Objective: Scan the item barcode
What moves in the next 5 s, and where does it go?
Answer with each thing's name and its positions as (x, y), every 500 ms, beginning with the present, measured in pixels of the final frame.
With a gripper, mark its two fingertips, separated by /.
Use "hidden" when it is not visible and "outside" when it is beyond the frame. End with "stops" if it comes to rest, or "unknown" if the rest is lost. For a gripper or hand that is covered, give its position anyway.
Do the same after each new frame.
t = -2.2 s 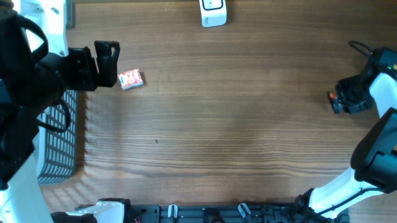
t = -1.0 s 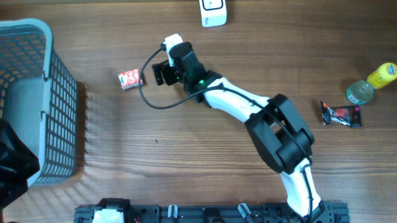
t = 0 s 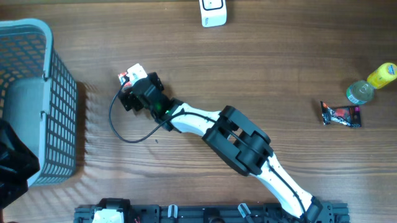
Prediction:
small red and white packet: (130, 78) (128, 75) (127, 73) (127, 74) (127, 74) hidden hidden hidden hidden hidden (208, 110)
robot's left gripper: outside/(3, 120) outside/(3, 120) outside/(16, 116) (25, 92)/(69, 67) (115, 80)/(141, 64) (120, 89)/(143, 74) (119, 85)/(141, 71) (121, 80)/(133, 71) (171, 98)/(186, 96) (200, 104)/(223, 119) (178, 60)/(214, 73)
robot's right gripper: (120, 92)/(142, 77) (120, 93)/(139, 81) (138, 79)/(146, 76) (179, 57)/(205, 56) (247, 36)/(274, 45) (246, 39)/(273, 46) (246, 39)/(273, 46) (246, 40)/(273, 47) (257, 41)/(285, 48) (280, 42)/(307, 52) (269, 51)/(295, 62)

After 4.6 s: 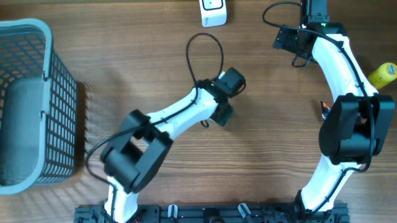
small red and white packet: hidden (208, 110) (208, 110) (207, 111) (205, 109) (197, 95) (192, 87) stops
robot's left gripper: (196, 98)/(220, 113) (159, 54)/(197, 64) (114, 70)/(153, 66) (114, 73)/(153, 69) (114, 76)/(152, 72) (114, 79)/(152, 74) (111, 79)/(149, 70) (90, 74)/(127, 55) (87, 77)/(123, 57) stops
robot's right gripper: (280, 42)/(307, 52) (267, 61)/(291, 77) (214, 82)/(239, 96) (197, 105)/(222, 115) (200, 106)/(215, 118) (191, 77)/(194, 102) (185, 73)/(198, 99) (190, 86)/(207, 69) (198, 78)/(210, 51) (199, 93)/(203, 67) (191, 104)/(189, 77)

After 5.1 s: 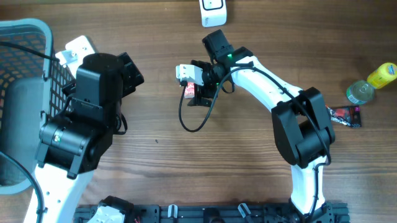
small red and white packet: (192, 87) (191, 85) (189, 83) (186, 81) (181, 82) (177, 82) (172, 83) (172, 83) (170, 83) hidden (184, 94)
robot's left gripper: (87, 77)/(123, 57) (86, 81)/(123, 61) (86, 81)/(123, 61) (86, 81)/(123, 61) (86, 89)/(123, 71) (85, 89)/(123, 71) (44, 93)/(85, 69) (46, 98)/(88, 76) (46, 100)/(89, 77) (48, 99)/(91, 77) (54, 100)/(96, 79)
robot's right gripper: (189, 105)/(187, 78) (190, 103)/(187, 77) (189, 96)/(190, 80) (182, 84)/(190, 71) (172, 75)/(188, 81) (172, 74)/(193, 74) (169, 83)/(196, 77) (161, 77)/(188, 81) (160, 80)/(183, 85) (173, 86)/(192, 83) (176, 91)/(190, 89)

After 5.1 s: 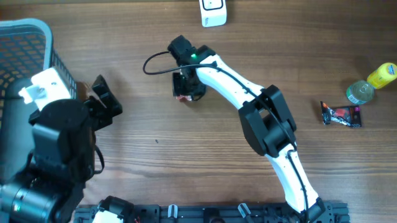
small red and white packet: (184, 94) (191, 101) (185, 69) (185, 26) (175, 29) (158, 33) (158, 33) (158, 33) (158, 33) (158, 33) hidden
robot's left gripper: (59, 98)/(101, 79) (81, 88)/(121, 73) (85, 87)/(124, 72) (93, 84)/(131, 71) (94, 84)/(132, 71) (93, 83)/(131, 70) (90, 83)/(128, 69) (100, 56)/(133, 40) (134, 50)/(156, 31) (152, 44)/(165, 21) (152, 36)/(175, 24)
robot's right gripper: (176, 95)/(189, 95) (186, 102)/(198, 109) (169, 73)/(177, 76) (186, 0)/outside (197, 2)/outside (178, 25)/(202, 10) (163, 55)/(175, 31) (195, 24)/(219, 8) (250, 1)/outside (250, 18)/(281, 9) (249, 18)/(280, 10)

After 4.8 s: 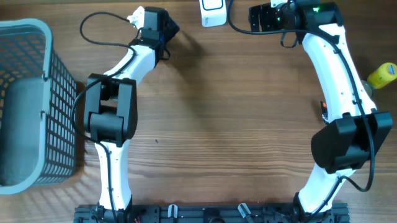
small red and white packet: hidden hidden hidden (170, 30) (170, 30) (170, 30) hidden hidden hidden (198, 103) (198, 104)
robot's left gripper: (152, 38)/(171, 21) (148, 24)/(174, 18) (144, 28)/(169, 22) (161, 35)/(182, 34) (163, 40)/(175, 39) (154, 35)/(179, 33) (156, 33)/(177, 32) (165, 36)/(169, 36) (172, 93)/(175, 93) (181, 94)/(210, 96) (111, 54)/(148, 37)
robot's right gripper: (249, 18)/(280, 10) (249, 18)/(280, 10) (248, 18)/(278, 12) (246, 24)/(276, 19) (246, 25)/(276, 19) (246, 23)/(276, 18) (246, 23)/(276, 18) (246, 23)/(276, 18) (246, 26)/(276, 21) (258, 27)/(289, 23) (237, 75)/(250, 58)

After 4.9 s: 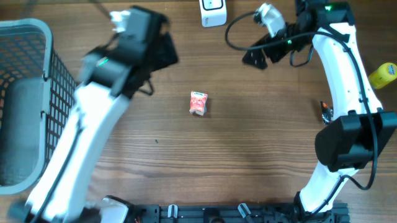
small red and white packet: (198, 103) (198, 104) (197, 105) (198, 105) (199, 105) (201, 101) hidden hidden (185, 104) (175, 86) (168, 55)
robot's left gripper: (128, 58)/(164, 45) (81, 60)/(122, 39) (73, 61)/(115, 39) (72, 61)/(114, 39) (72, 61)/(114, 39) (72, 61)/(114, 39) (72, 63)/(114, 42) (72, 65)/(114, 44) (74, 64)/(115, 44) (64, 55)/(105, 32) (36, 57)/(77, 27)
robot's right gripper: (242, 64)/(259, 48) (206, 108)/(216, 91) (204, 109)/(216, 89) (198, 115)/(209, 95) (191, 111)/(205, 91) (194, 108)/(206, 92) (195, 108)/(213, 90) (201, 104)/(214, 93) (197, 111)/(207, 104) (175, 99)/(182, 88) (169, 59)/(174, 44)

